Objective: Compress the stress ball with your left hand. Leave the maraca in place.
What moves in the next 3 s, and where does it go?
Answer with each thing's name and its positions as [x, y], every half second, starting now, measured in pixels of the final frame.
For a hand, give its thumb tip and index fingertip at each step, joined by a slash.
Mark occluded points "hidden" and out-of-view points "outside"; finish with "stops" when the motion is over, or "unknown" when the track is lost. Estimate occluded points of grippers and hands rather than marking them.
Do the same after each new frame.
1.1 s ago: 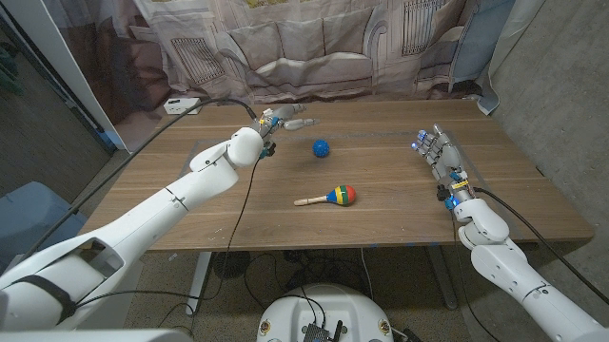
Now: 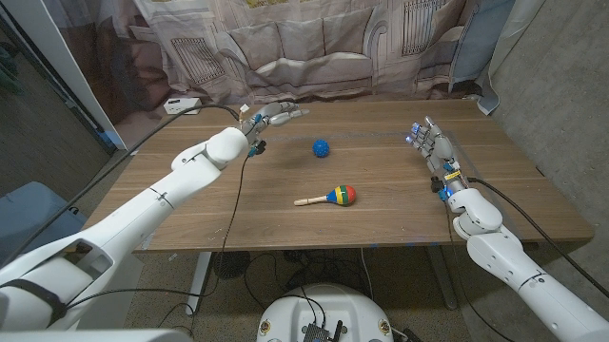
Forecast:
left robot hand: [307, 111]/[298, 106] [306, 108]/[296, 105] [305, 107]/[295, 106] [304, 109]/[293, 111] [300, 108]/[291, 111] [290, 104]/[286, 111] [278, 103]/[280, 111]

